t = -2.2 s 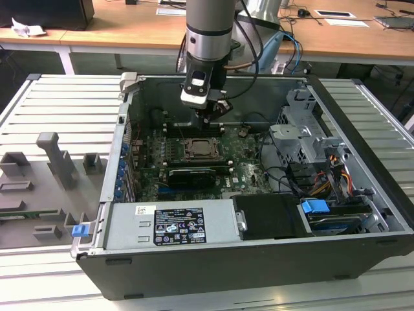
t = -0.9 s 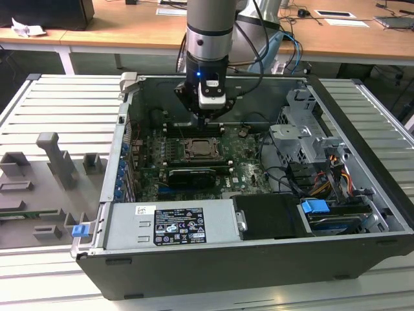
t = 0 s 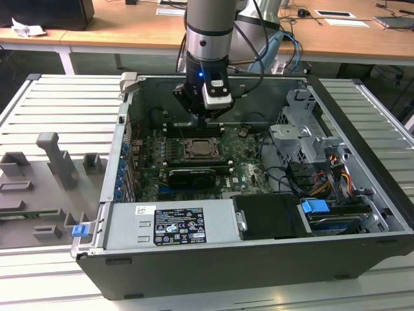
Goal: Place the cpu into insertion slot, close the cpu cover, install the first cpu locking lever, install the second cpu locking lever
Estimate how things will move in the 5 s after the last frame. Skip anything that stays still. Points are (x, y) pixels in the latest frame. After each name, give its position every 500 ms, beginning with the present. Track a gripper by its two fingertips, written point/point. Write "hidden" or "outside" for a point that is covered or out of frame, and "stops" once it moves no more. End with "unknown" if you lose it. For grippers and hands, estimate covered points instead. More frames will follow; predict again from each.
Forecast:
gripper: (202, 131)/(201, 131) (201, 131)/(201, 131) (201, 131)/(201, 131) (201, 131)/(200, 131) (200, 131)/(200, 131) (196, 132)/(196, 132) (195, 132)/(195, 132) (192, 132)/(192, 132) (186, 132)/(185, 132) (177, 132)/(177, 132) (171, 131)/(170, 131)

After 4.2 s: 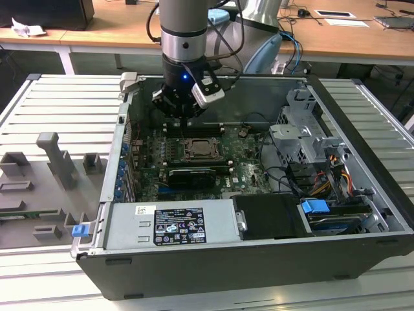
first metal cpu locking lever: (181, 132) (181, 132) (181, 132) (181, 132) (181, 132) (180, 132) (180, 132) (180, 132) (182, 131) (187, 131) (196, 133)
gripper: (182, 132)/(182, 132) (174, 132)/(174, 132) (170, 130)/(170, 130) (170, 127)/(170, 127) (170, 126)/(170, 126) (170, 124)/(170, 124) (170, 122)/(170, 122) (171, 122)/(171, 122) (175, 123)/(175, 123) (181, 123)/(181, 123) (188, 123)/(188, 123)

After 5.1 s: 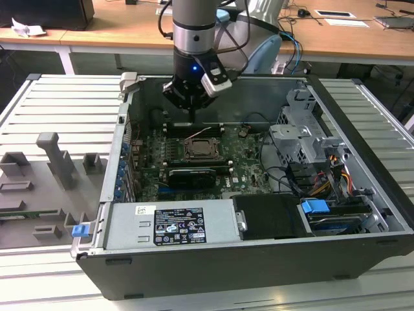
gripper: (192, 123)/(191, 123) (198, 122)/(198, 122) (198, 124)/(198, 124) (199, 125)/(198, 125) (199, 126)/(198, 126) (199, 127)/(199, 127) (200, 130)/(199, 130) (201, 131)/(201, 131) (203, 132)/(203, 132) (205, 134)/(205, 134) (206, 136)/(206, 136)

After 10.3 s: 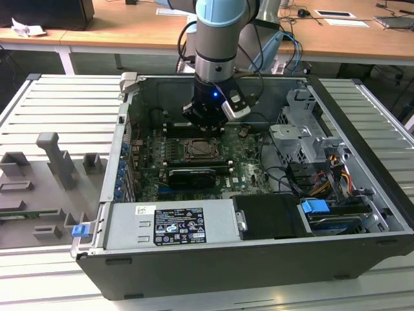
gripper: (208, 139)/(207, 139) (208, 138)/(208, 138) (208, 138)/(208, 138) (208, 135)/(208, 135) (209, 138)/(209, 138) (209, 142)/(209, 142) (210, 141)/(209, 141) (210, 143)/(210, 143) (210, 145)/(210, 145) (211, 146)/(210, 146) (211, 150)/(211, 150)

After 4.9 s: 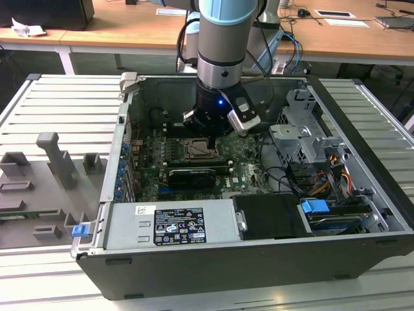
gripper: (211, 149)/(211, 149) (211, 152)/(211, 152) (206, 153)/(206, 153) (201, 156)/(200, 156) (197, 158)/(197, 158) (193, 159)/(193, 159) (189, 161)/(188, 161) (188, 162)/(188, 162) (188, 162)/(187, 162) stops

